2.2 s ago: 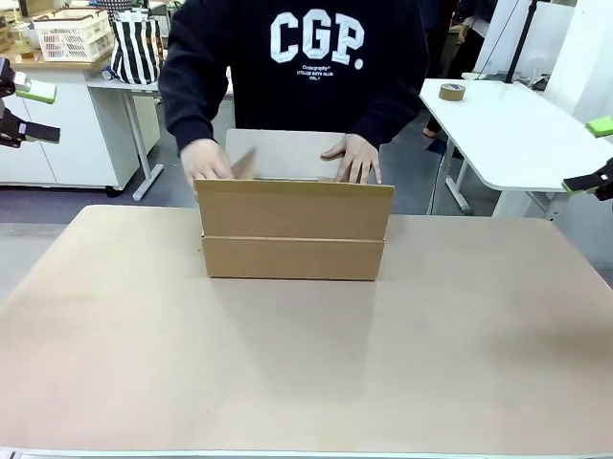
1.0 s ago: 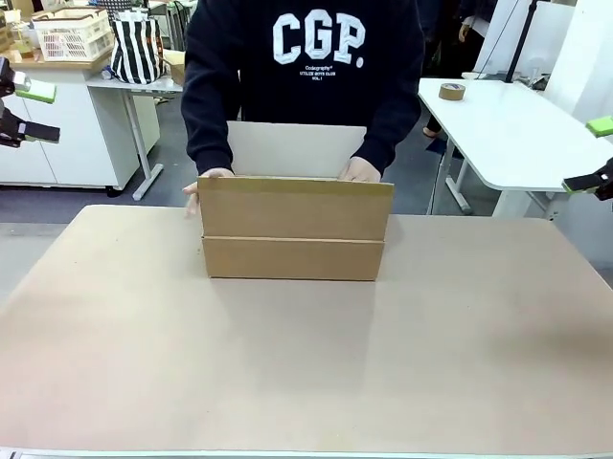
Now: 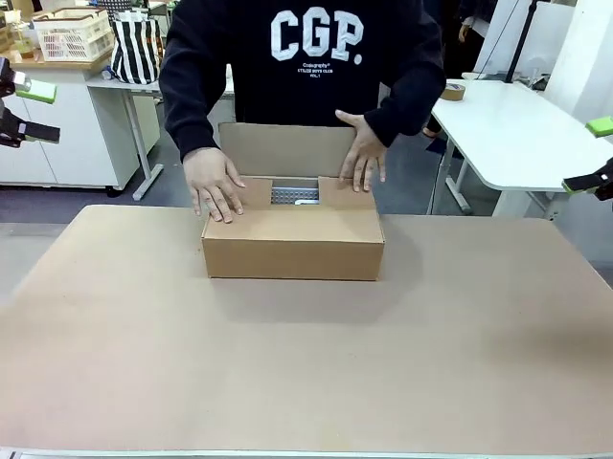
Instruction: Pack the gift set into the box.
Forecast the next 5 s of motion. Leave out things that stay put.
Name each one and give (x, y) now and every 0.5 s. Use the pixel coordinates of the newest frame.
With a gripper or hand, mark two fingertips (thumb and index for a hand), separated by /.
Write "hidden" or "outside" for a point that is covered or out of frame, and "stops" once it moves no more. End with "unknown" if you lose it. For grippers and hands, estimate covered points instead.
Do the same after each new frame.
brown cardboard box: (293, 218) (293, 229) (292, 238) (298, 243) (293, 249) stops
hand on the left: (244, 186)/(240, 212) (270, 189)/(249, 221) (289, 206)/(267, 236) (292, 209)/(261, 236) (291, 201)/(244, 220) (284, 190)/(239, 207) (279, 186)/(239, 204) (278, 187)/(239, 204) (276, 188)/(238, 203) (266, 186)/(239, 198) (262, 185)/(241, 196)
hand on the right: (336, 113)/(342, 181) (323, 184)/(330, 195) (301, 190)/(312, 199) (288, 181)/(321, 194) (306, 187)/(343, 206) (323, 195)/(351, 213) stops
robot's left gripper: (55, 97)/(59, 133) (55, 97)/(59, 133) (55, 97)/(59, 133) (55, 97)/(59, 133) (55, 97)/(59, 133) (55, 97)/(59, 133) (55, 97)/(59, 133) (55, 97)/(59, 133) (55, 97)/(59, 133) (56, 97)/(59, 133) (106, 104)/(105, 107)
robot's right gripper: (567, 186)/(589, 130) (567, 186)/(589, 130) (567, 186)/(589, 130) (567, 186)/(589, 130) (567, 186)/(589, 130) (567, 186)/(589, 130) (567, 186)/(589, 130) (566, 186)/(588, 130) (565, 186)/(586, 131) (564, 186)/(585, 131) (484, 155)/(501, 125)

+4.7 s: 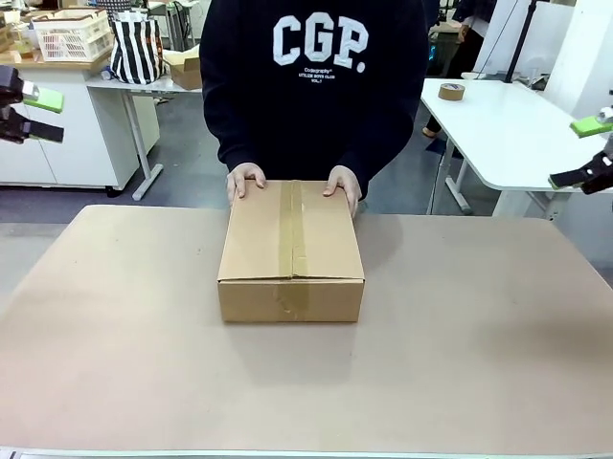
robot's left gripper: (64, 106)/(64, 132) (145, 114)/(148, 103) (173, 155)/(191, 132) (216, 182)/(234, 156) (247, 210)/(257, 181) (256, 229)/(261, 202) (261, 246)/(266, 220) (263, 248)/(268, 222) (261, 246)/(265, 219) stops
robot's right gripper: (551, 181)/(570, 130) (437, 146)/(448, 138) (406, 157)/(419, 161) (365, 147)/(368, 169) (320, 183)/(323, 206) (316, 206)/(322, 227) (310, 216)/(312, 237) (318, 219)/(322, 239) stops

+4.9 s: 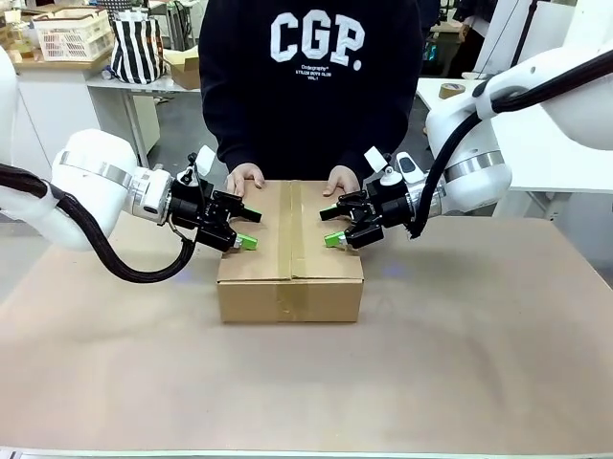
brown packing tape roll: (452, 92) (452, 92) (452, 92) (452, 92) (452, 92) (452, 92) (466, 80) (414, 78) (362, 76) (333, 77) (315, 90)
hand on the left: (261, 186)/(239, 197) (261, 186)/(239, 197) (261, 186)/(239, 197) outside outside outside (370, 179)/(356, 184) (349, 130)/(346, 132) (329, 81)/(335, 81) (321, 52)/(331, 52) (306, 62)/(315, 65)
hand on the right: (325, 194)/(351, 211) (325, 194)/(351, 211) (325, 194)/(351, 211) (347, 179)/(362, 194) (369, 164)/(373, 176) (438, 83)/(446, 76) (458, 81)/(476, 77) (410, 72)/(415, 75) (361, 62)/(354, 74) (336, 57)/(320, 76) (319, 73)/(317, 82)

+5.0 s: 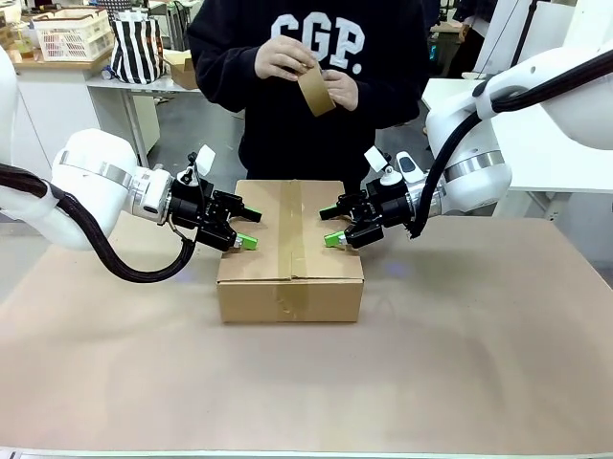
brown packing tape roll: (315, 90) (297, 103) (288, 126) (289, 132) (296, 124) (298, 123) (300, 122) (299, 119) stops
hand on the left: (306, 62)/(315, 65) (286, 79)/(286, 89) (286, 108)/(288, 114) (285, 114)/(288, 119) (287, 102)/(291, 108) (286, 99)/(291, 104) (284, 98)/(289, 102) (284, 94)/(290, 98) (284, 90)/(290, 94) stops
hand on the right: (319, 73)/(317, 82) (301, 85)/(298, 97) (291, 102)/(292, 113) (292, 107)/(293, 117) (298, 103)/(299, 115) (300, 103)/(303, 115) (302, 103)/(305, 114) (302, 101)/(305, 111) stops

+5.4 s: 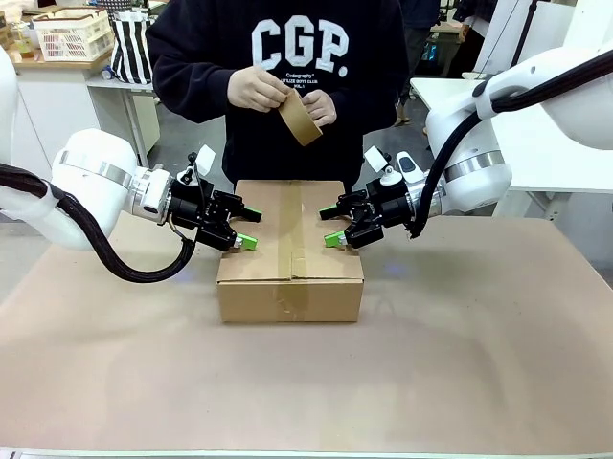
brown packing tape roll: (299, 118) (299, 118) (300, 118) (301, 119) (301, 119) (302, 120) (307, 123) (299, 124) (302, 124) (297, 124) (293, 136)
hand on the left: (284, 88)/(289, 92) (285, 88)/(290, 92) (285, 89)/(291, 94) (286, 90)/(291, 94) (285, 90)/(289, 94) (283, 92)/(286, 96) (277, 88)/(281, 93) (282, 92)/(287, 98) (294, 98)/(297, 103) (298, 99)/(301, 103) (294, 128)/(300, 135)
hand on the right: (302, 99)/(306, 109) (301, 99)/(305, 108) (301, 99)/(305, 108) (301, 99)/(306, 109) (301, 98)/(306, 109) (300, 94)/(306, 109) (297, 95)/(308, 110) (291, 96)/(306, 111) (296, 94)/(312, 113) (293, 93)/(309, 112) (286, 105)/(305, 126)

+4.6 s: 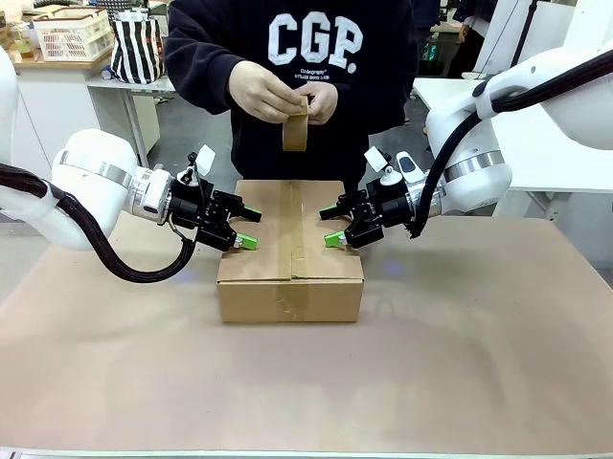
brown packing tape roll: (295, 123) (292, 139) (292, 159) (293, 180) (293, 201) (293, 201) (294, 202) (294, 202) (294, 202) (293, 202) (291, 180)
hand on the left: (298, 99)/(302, 103) (293, 135)/(300, 143) (294, 189)/(300, 201) (296, 244)/(301, 259) (297, 298)/(302, 317) (298, 305)/(302, 326) (298, 311)/(303, 335) (300, 312)/(305, 335) (307, 268)/(308, 304) (308, 277)/(305, 308) (309, 277)/(304, 308)
hand on the right: (292, 93)/(308, 112) (284, 108)/(304, 129) (284, 134)/(305, 152) (284, 160)/(307, 176) (284, 186)/(308, 199) (284, 186)/(309, 200) (284, 186)/(309, 200) (284, 186)/(309, 201) (286, 184)/(309, 200) (285, 183)/(308, 199) (282, 160)/(304, 177)

